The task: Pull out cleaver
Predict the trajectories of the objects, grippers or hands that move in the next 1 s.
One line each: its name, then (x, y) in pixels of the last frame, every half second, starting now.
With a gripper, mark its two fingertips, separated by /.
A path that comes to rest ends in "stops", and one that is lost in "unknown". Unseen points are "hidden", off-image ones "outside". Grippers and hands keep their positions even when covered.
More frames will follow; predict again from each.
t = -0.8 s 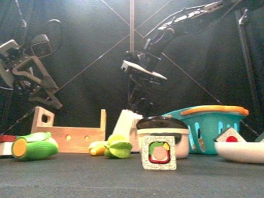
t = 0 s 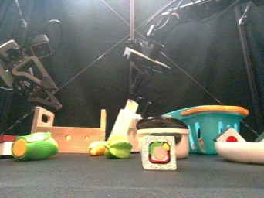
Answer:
toy cleaver with cream blade: (130, 112) (132, 100) (141, 83)
right gripper: (132, 98)/(135, 100) (134, 85)/(137, 86) (141, 69)/(145, 69)

